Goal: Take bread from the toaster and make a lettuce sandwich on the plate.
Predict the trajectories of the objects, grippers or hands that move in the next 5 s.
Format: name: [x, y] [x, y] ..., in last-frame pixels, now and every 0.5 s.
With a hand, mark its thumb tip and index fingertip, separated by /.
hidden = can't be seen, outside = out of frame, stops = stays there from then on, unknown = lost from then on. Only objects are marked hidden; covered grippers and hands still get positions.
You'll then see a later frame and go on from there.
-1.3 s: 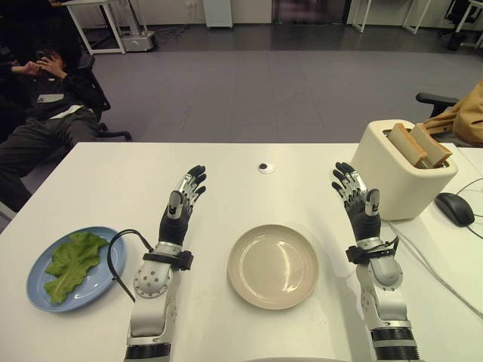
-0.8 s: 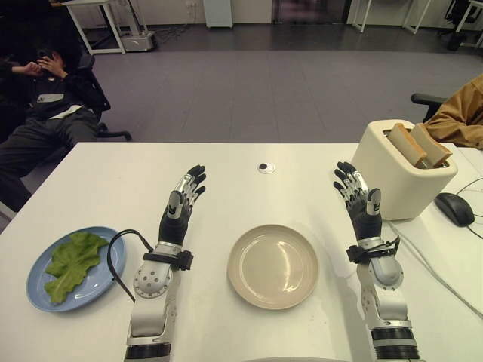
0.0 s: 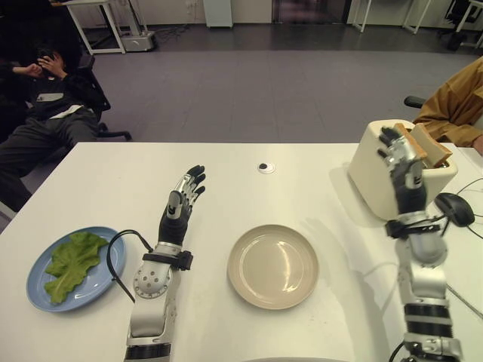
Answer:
bread slice: [427, 149] [427, 149] [427, 149] [427, 149] [427, 149] [426, 149] [399, 141] [364, 132] [313, 206] [272, 265] [272, 265]
left robot hand: [175, 192]/[200, 167] [174, 194]/[198, 168] [172, 195]/[197, 169] [171, 196]/[195, 170] [170, 196]/[195, 169] [170, 196]/[195, 169] [170, 196]/[196, 169] [171, 197]/[196, 168] [168, 196]/[194, 167] [154, 203]/[170, 175] [108, 243]/[78, 221]
right robot hand: [417, 162]/[388, 129] [423, 161]/[409, 136] [430, 161]/[431, 143] [437, 160]/[452, 149] [435, 160]/[450, 148] [434, 160]/[447, 146] [415, 136]/[425, 116] [392, 107]/[398, 80] [359, 146]/[340, 128] [344, 172]/[304, 157] [393, 148]/[346, 121]

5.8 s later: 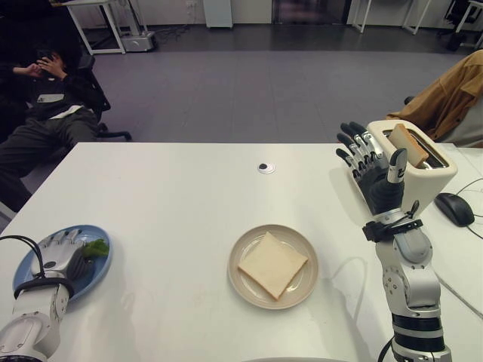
bread slice: [406, 150] [406, 150] [406, 150] [406, 150] [406, 150] [407, 146] [410, 127] [413, 108] [378, 134] [287, 228] [264, 242]
green lettuce leaf: [72, 259] [91, 222] [187, 239] [264, 252] [266, 255] [266, 257] [266, 257] [266, 257] [266, 257] [264, 256] [260, 250]
left robot hand: [88, 252]/[80, 235] [105, 216]/[100, 195] [203, 233]/[206, 212] [278, 241]/[286, 219] [259, 214]/[261, 187] [238, 193]/[237, 162] [206, 192]/[216, 163] [175, 191]/[195, 164] [157, 190]/[184, 164] stops
right robot hand: [402, 150]/[352, 123] [400, 150]/[351, 124] [398, 149]/[350, 123] [401, 146]/[357, 118] [422, 134]/[395, 102] [439, 123]/[428, 89] [440, 111]/[440, 84] [441, 99]/[452, 80] [402, 126]/[413, 112] [303, 211]/[298, 198] [298, 210]/[285, 201]

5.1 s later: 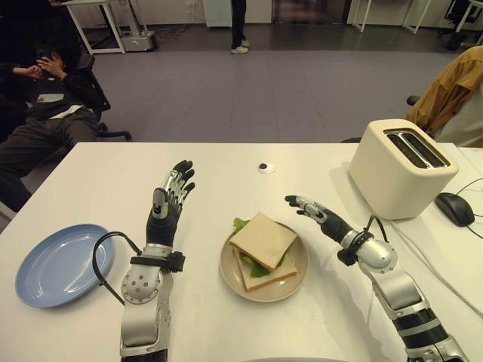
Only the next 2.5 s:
bread slice: [266, 263] [266, 263] [261, 254] [260, 205] [261, 192] [262, 191]
bread slice: [263, 241] [263, 241] [260, 234] [262, 190] [264, 178] [265, 176]
green lettuce leaf: [259, 248] [259, 248] [255, 241] [257, 196] [259, 184] [259, 182]
beige plate: [264, 261] [264, 261] [260, 253] [260, 205] [261, 192] [262, 190]
left robot hand: [160, 189]/[187, 162] [227, 248]/[234, 238] [244, 316]/[253, 302] [244, 254]/[250, 240] [210, 212]/[219, 195] [168, 185]/[183, 162]
right robot hand: [302, 206]/[287, 198] [307, 262]/[297, 260] [281, 311]/[272, 300] [276, 249]/[272, 236] [329, 209]/[317, 190] [394, 181]/[371, 155]

